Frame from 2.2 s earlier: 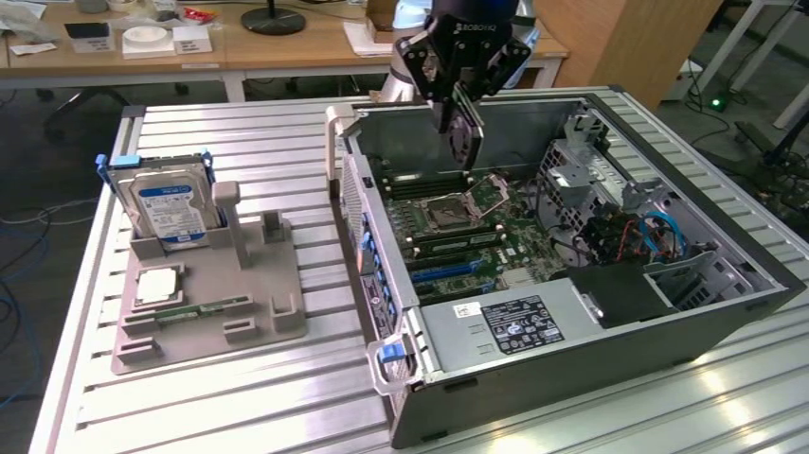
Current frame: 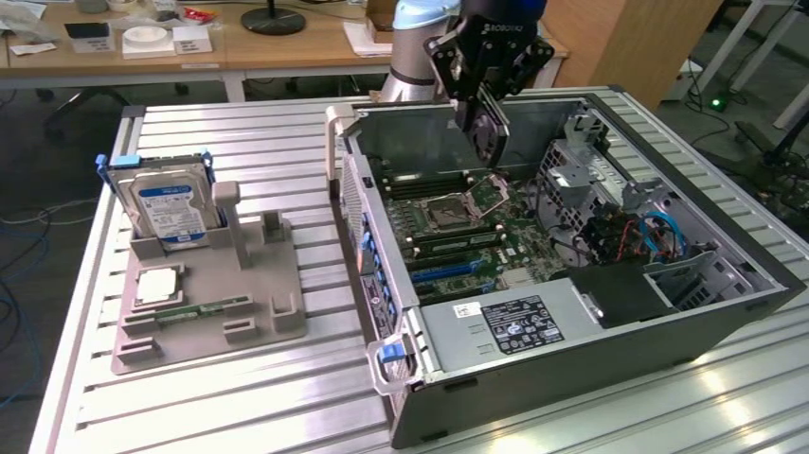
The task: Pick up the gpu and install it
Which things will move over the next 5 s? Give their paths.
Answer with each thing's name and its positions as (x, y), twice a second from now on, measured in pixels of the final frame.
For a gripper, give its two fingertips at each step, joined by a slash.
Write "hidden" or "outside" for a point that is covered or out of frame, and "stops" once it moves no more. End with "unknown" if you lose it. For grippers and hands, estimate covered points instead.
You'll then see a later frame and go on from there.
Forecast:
graphics card: (479, 115) (484, 114) (488, 114) (493, 114) (498, 113) (505, 112) (512, 112) (518, 112) (522, 112) stops
gripper: (477, 126)/(462, 127) (482, 126)/(467, 127) (487, 125)/(473, 127) (491, 125)/(477, 126) (497, 125)/(482, 126) (503, 124)/(489, 125) (508, 124)/(494, 125) (515, 123)/(501, 124) (521, 123)/(507, 124) stops

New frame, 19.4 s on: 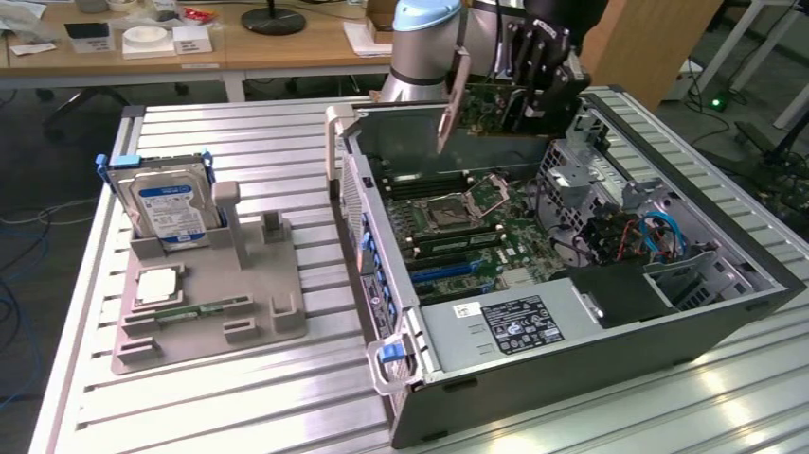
graphics card: (511, 108) (512, 110) (514, 112) (514, 114) (512, 116) (509, 119) (507, 120) (505, 121) (502, 122) (499, 122) (495, 123)
gripper: (514, 122)/(520, 131) (514, 122)/(522, 131) (519, 123)/(526, 132) (518, 125)/(526, 134) (516, 127)/(524, 136) (513, 130)/(521, 139) (511, 131)/(519, 140) (509, 131)/(516, 141) (506, 132)/(513, 142) stops

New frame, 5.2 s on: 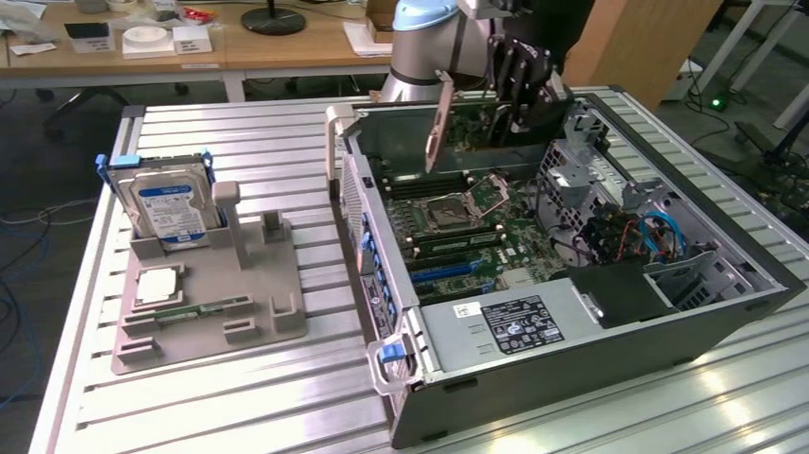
graphics card: (494, 124) (494, 128) (494, 132) (494, 137) (493, 142) (491, 148) (487, 154) (484, 158) (480, 161) (479, 166) (478, 168)
gripper: (500, 135)/(507, 145) (498, 138)/(505, 148) (499, 141)/(506, 151) (500, 146)/(507, 156) (499, 152)/(506, 161) (497, 158)/(504, 168) (494, 163)/(501, 173) (490, 166)/(496, 176) (488, 171)/(494, 180) (486, 174)/(492, 184) (486, 177)/(491, 187)

